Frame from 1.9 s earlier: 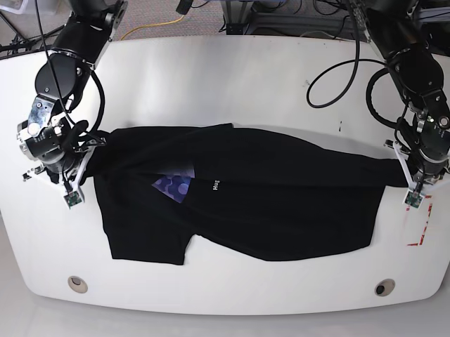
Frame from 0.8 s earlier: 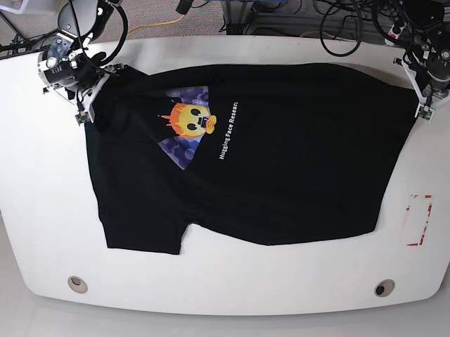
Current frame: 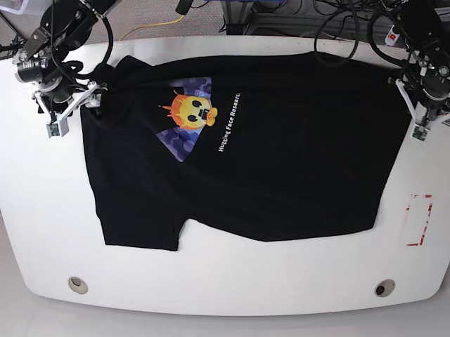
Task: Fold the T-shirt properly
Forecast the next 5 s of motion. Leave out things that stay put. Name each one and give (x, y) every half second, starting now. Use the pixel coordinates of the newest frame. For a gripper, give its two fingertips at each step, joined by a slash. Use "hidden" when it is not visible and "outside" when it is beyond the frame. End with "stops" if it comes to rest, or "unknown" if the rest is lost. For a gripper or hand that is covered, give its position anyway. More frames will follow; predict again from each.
robot's left gripper: (432, 125)/(412, 117) outside/(431, 147) outside/(432, 149) (446, 170)/(424, 164) (441, 194)/(411, 196) (410, 208)/(383, 209) (392, 205)/(367, 207) (381, 207)/(356, 208) (377, 207)/(354, 209) (356, 209)/(355, 208) (371, 221)/(370, 221)
robot's right gripper: (101, 114)/(72, 115) (105, 149)/(79, 145) (90, 157)/(71, 148) (105, 160)/(87, 152) (101, 151)/(101, 151) (105, 152)/(104, 152) (105, 152)/(104, 152) (104, 152)/(103, 152) (104, 152)/(103, 152) (103, 157)/(102, 157) (95, 184)/(94, 184)

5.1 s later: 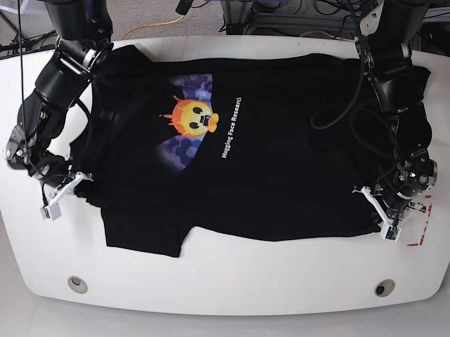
black printed T-shirt: (239, 147) (250, 185) (252, 291) (248, 284) (235, 242) (224, 199) (239, 185) (243, 167) (240, 155) (239, 151) (240, 151)
robot's left gripper: (375, 224)/(374, 224) (404, 263)/(403, 263) outside outside (432, 269)/(431, 269) (411, 206)/(410, 206) (409, 148)/(408, 148) (405, 113)/(404, 113) (411, 102)/(401, 98) (428, 110)/(404, 100) (408, 105)/(385, 96)
robot's right gripper: (89, 195)/(88, 195) (72, 267)/(71, 267) outside outside (47, 261)/(46, 261) (62, 185)/(61, 185) (73, 153)/(72, 153) (83, 119)/(82, 119) (84, 99)/(82, 100) (69, 97)/(42, 105) (93, 89)/(63, 99)

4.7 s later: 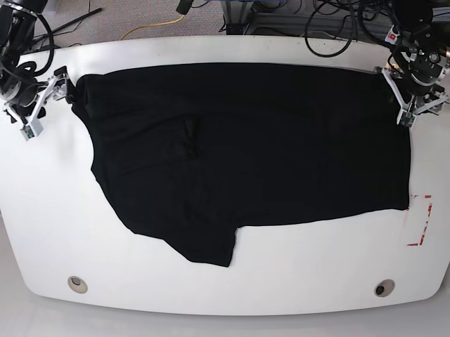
black printed T-shirt: (240, 151) (240, 151) (240, 150) (242, 140) (243, 132) stops
robot's left gripper: (419, 115)/(395, 105) (412, 97)/(389, 89) (416, 94)/(394, 87) (411, 81)/(404, 78) (414, 79)/(403, 75) (431, 132)/(408, 125) (431, 182)/(407, 175) (430, 183)/(406, 178) (430, 183)/(407, 177) (433, 183)/(409, 177) (435, 189)/(408, 191)
robot's right gripper: (72, 101)/(43, 111) (97, 91)/(65, 98) (94, 93)/(84, 94) (85, 80)/(84, 80) (83, 81)/(69, 85) (90, 133)/(64, 139) (112, 196)/(88, 201) (133, 219)/(115, 219) (140, 208)/(122, 207) (147, 211)/(140, 210) (144, 209)/(143, 209)

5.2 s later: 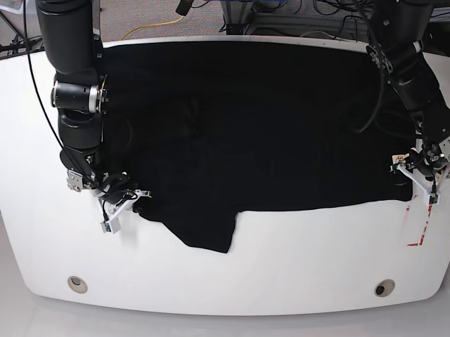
black printed T-shirt: (244, 132) (244, 132) (244, 133) (242, 135) (239, 129) (235, 111) (233, 94) (233, 87) stops
robot's left gripper: (427, 184)/(401, 187) (421, 184)/(396, 188) (399, 192)/(398, 192) (403, 200)/(402, 200) (401, 186)/(400, 185) (400, 158)/(399, 158) (417, 123)/(416, 123) (416, 112)/(402, 107) (424, 123)/(402, 116) (410, 112)/(388, 105) (405, 104)/(384, 97)
robot's right gripper: (144, 209)/(143, 209) (143, 209)/(141, 209) (143, 209)/(142, 209) (131, 217)/(129, 217) (111, 202)/(109, 203) (97, 163)/(96, 164) (100, 123)/(99, 124) (103, 100)/(74, 109) (119, 133)/(92, 141) (130, 147)/(107, 148) (115, 152)/(114, 152)

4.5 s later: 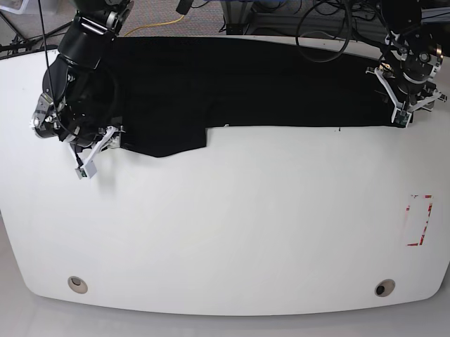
black printed T-shirt: (233, 87) (230, 87) (227, 86) (225, 86) (225, 86) (225, 87) (225, 101) (226, 115) stops
robot's left gripper: (410, 112)/(388, 105) (405, 104)/(384, 97) (399, 104)/(378, 96) (399, 110)/(379, 101) (404, 115)/(383, 107) (398, 123)/(377, 114) (387, 130)/(366, 122) (406, 148)/(385, 141) (419, 140)/(393, 139) (403, 126)/(380, 126) (379, 126)/(377, 126)
robot's right gripper: (130, 147)/(107, 148) (115, 152)/(114, 152) (96, 116)/(96, 117) (92, 97)/(85, 98) (104, 105)/(79, 111) (122, 86)/(109, 88) (125, 106)/(113, 108) (117, 128)/(105, 130) (117, 126)/(105, 128) stops

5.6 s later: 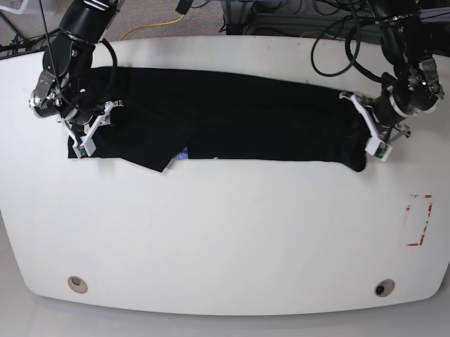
black printed T-shirt: (217, 117) (194, 117) (187, 117) (184, 117) (184, 117) (184, 116) (184, 115) (184, 113) (174, 118) (190, 135) (212, 138)
robot's left gripper: (353, 138)/(351, 137) (285, 146)/(283, 144) (251, 138)/(249, 137) (223, 145)/(207, 130) (296, 159)/(277, 150) (300, 137)/(284, 129) (302, 135)/(286, 127) (302, 135)/(286, 127) (293, 134)/(277, 126) (279, 141)/(263, 133) (278, 145)/(262, 138)
robot's right gripper: (118, 123)/(106, 125) (119, 123)/(106, 125) (118, 123)/(106, 125) (122, 123)/(109, 125) (103, 135)/(88, 137) (76, 134)/(56, 127) (79, 126)/(62, 116) (93, 120)/(89, 118) (80, 130)/(79, 130) (134, 148)/(132, 148) (200, 150)/(198, 151)

